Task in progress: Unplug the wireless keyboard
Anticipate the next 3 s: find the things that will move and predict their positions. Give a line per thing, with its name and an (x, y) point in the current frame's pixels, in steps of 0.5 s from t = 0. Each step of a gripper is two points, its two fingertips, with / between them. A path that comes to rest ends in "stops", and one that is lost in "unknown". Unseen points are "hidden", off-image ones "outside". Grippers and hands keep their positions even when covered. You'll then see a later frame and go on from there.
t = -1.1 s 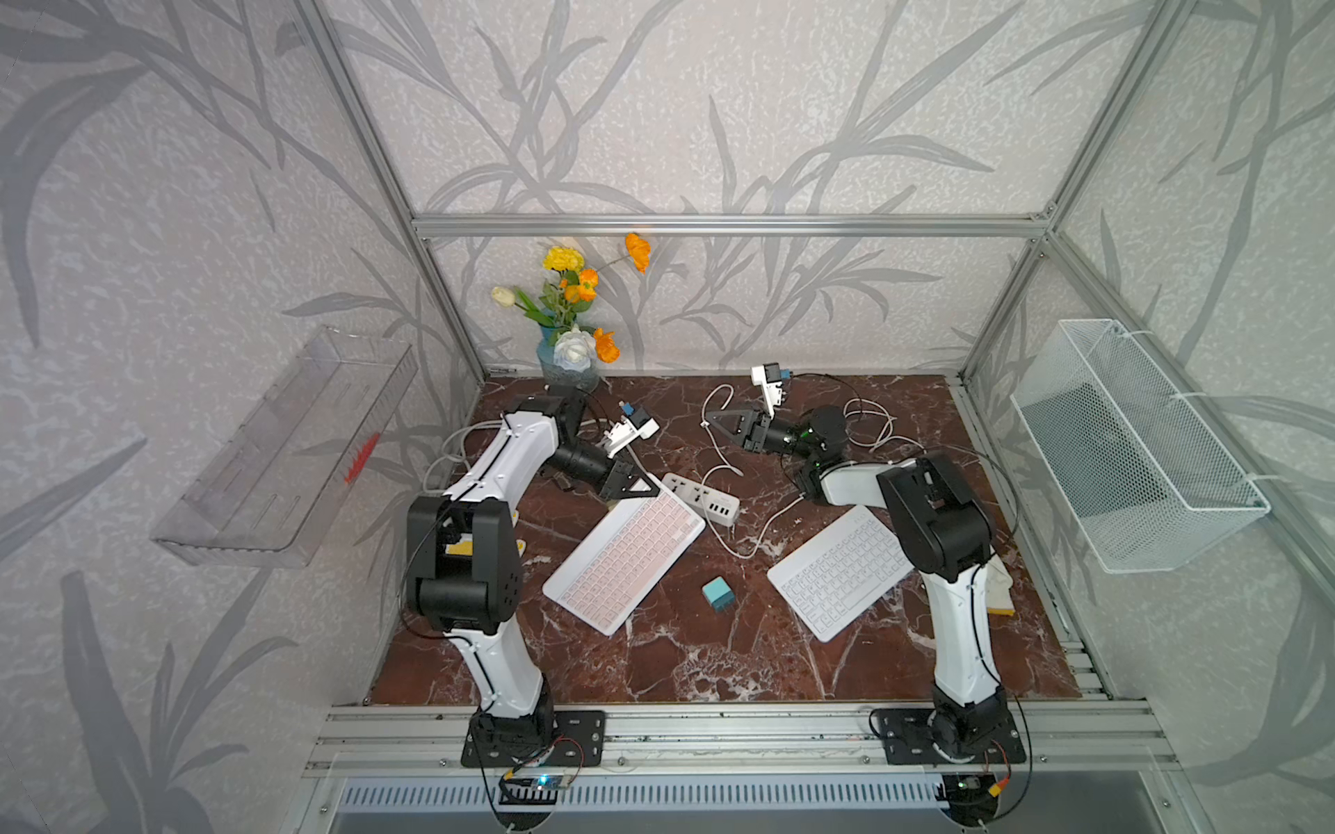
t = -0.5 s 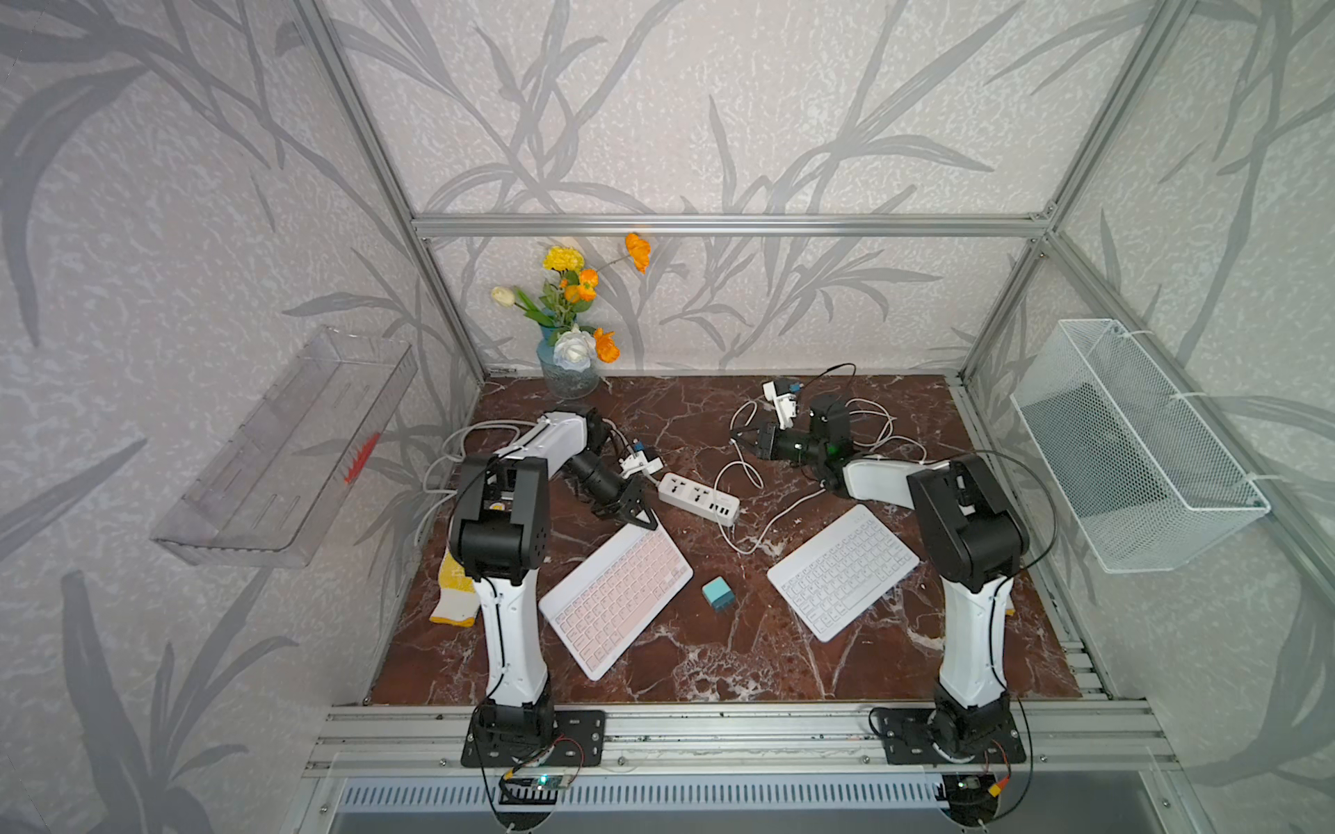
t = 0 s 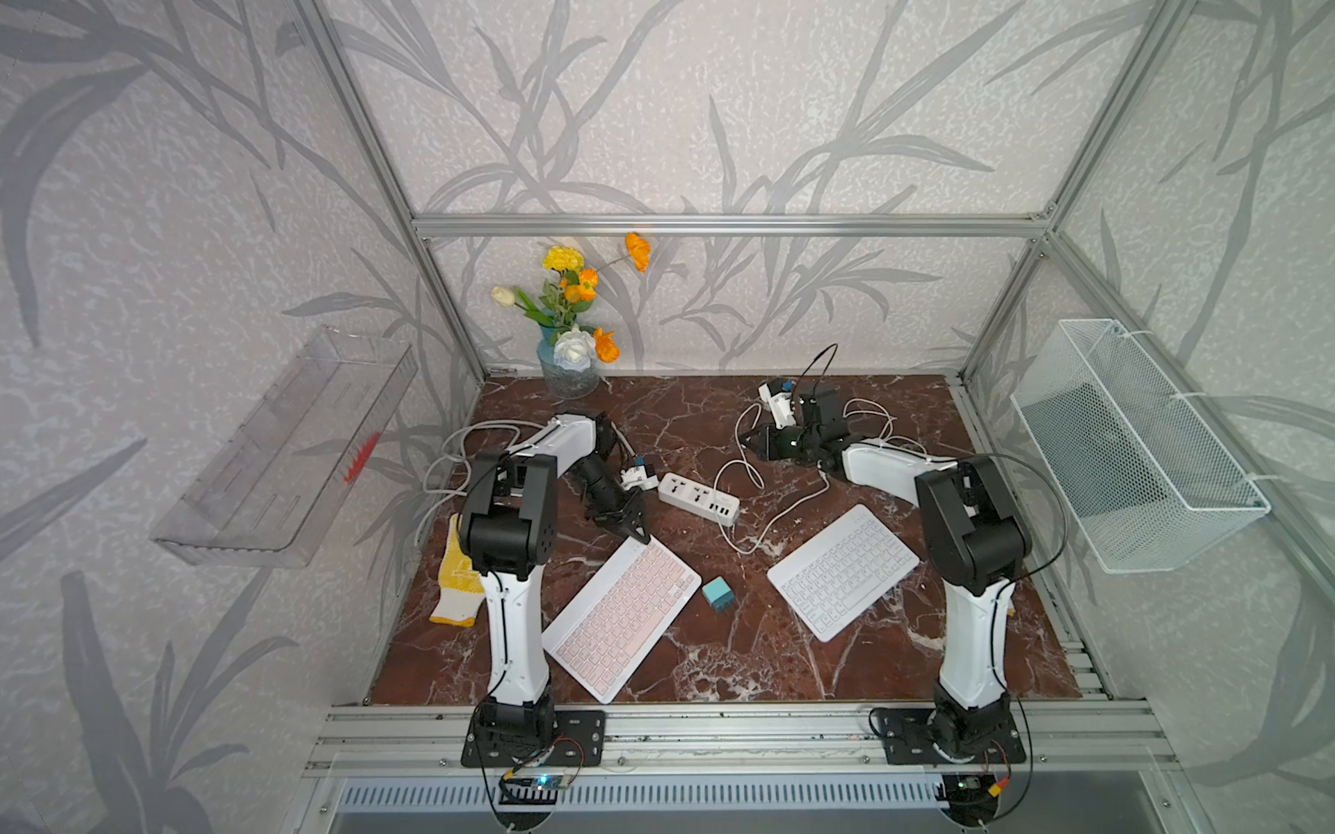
robot's left gripper: (636, 544)/(648, 543) (622, 515)/(638, 516) (602, 486)/(630, 487) (544, 490)/(593, 483) (519, 522)/(572, 512) (519, 496)/(570, 487) (516, 491)/(567, 481)
robot's right gripper: (740, 439)/(743, 438) (739, 448)/(752, 446) (759, 447)/(787, 438) (866, 464)/(919, 467) (900, 498)/(955, 510) (854, 499)/(904, 494) (858, 487)/(908, 482)

